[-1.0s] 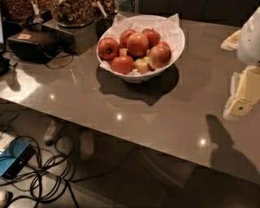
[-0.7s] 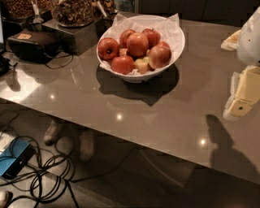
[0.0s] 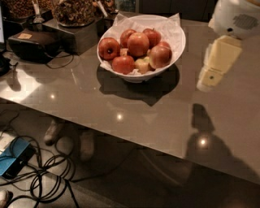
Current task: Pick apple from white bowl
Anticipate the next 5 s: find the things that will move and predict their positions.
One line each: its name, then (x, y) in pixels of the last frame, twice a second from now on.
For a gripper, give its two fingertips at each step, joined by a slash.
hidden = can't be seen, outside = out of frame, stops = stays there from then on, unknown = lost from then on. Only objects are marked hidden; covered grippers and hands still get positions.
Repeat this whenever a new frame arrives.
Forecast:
robot gripper: (203, 88)/(207, 65) (192, 75)/(196, 54) (177, 69)/(182, 49) (162, 63)/(168, 44) (159, 62)/(166, 45) (156, 62)/(165, 46) (157, 63)/(165, 49) (157, 66)/(165, 51) (154, 68)/(165, 52) (153, 68)/(163, 53) (152, 68)/(162, 54)

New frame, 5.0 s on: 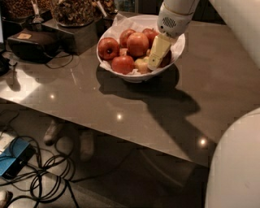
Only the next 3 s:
red-green apple: (160, 56) (160, 56) (160, 56) (160, 56) (160, 56) (158, 53) (156, 50)
robot gripper: (152, 68)/(162, 54) (153, 67)/(163, 54) (154, 66)/(162, 55) (154, 66)/(162, 55) (154, 66)/(162, 55) (151, 62)/(160, 51) (149, 58)/(158, 48)

